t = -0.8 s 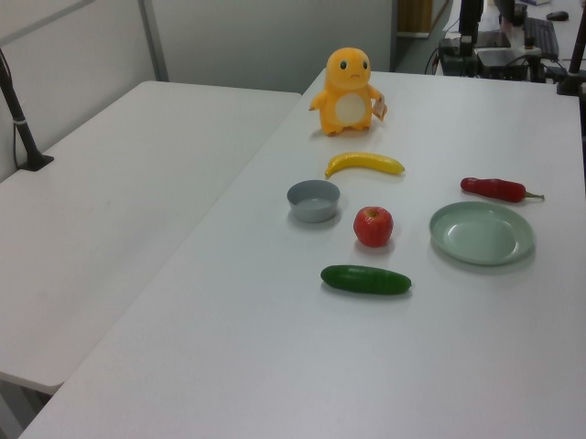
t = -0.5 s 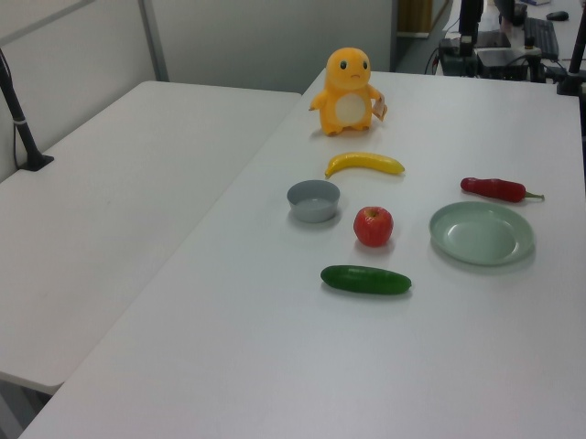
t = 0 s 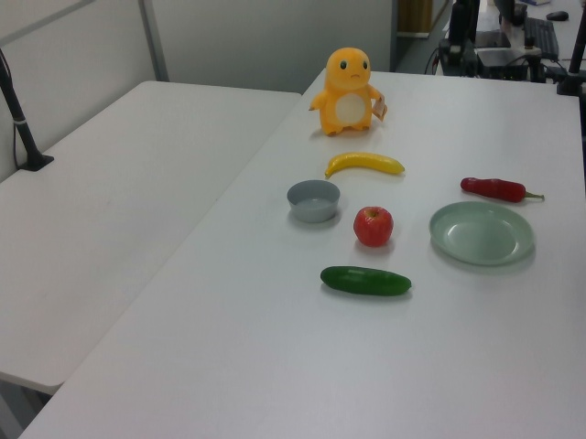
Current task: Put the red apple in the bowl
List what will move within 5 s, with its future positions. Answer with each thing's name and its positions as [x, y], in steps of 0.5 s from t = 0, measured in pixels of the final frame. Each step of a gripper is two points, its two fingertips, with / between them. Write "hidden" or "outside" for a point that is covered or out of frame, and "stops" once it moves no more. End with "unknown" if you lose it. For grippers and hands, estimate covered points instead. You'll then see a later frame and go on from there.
red apple: [374, 227] [374, 227] [374, 227] [374, 227] [375, 225] [375, 226] [375, 227] [373, 218] [365, 182] [341, 137] [321, 146]
gripper: [459, 55]/[454, 67] [417, 101]/[408, 116] [389, 150]/[377, 167] [382, 188]/[368, 210] [378, 207]/[365, 231] [380, 215]/[368, 240] [379, 219]/[369, 240] [379, 217]/[369, 237] [370, 177]/[357, 193] [350, 129]/[335, 143] [323, 134]/[309, 147]

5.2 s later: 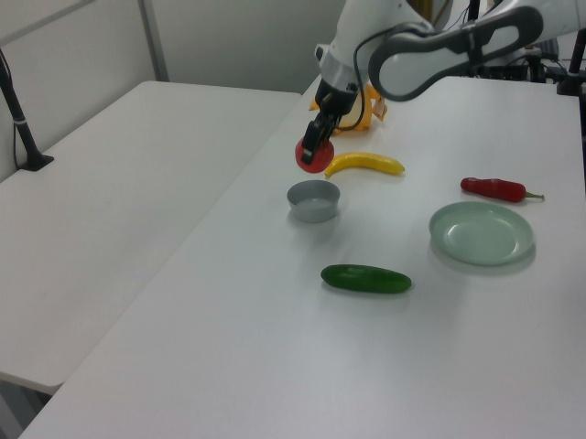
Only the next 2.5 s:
red apple: [314, 154] [312, 182] [313, 193] [309, 195] stops
gripper: [320, 148]/[306, 162] [317, 177]/[304, 192] [317, 188]/[305, 203] [320, 184]/[305, 204] [316, 173]/[301, 193] [346, 96]/[330, 114]

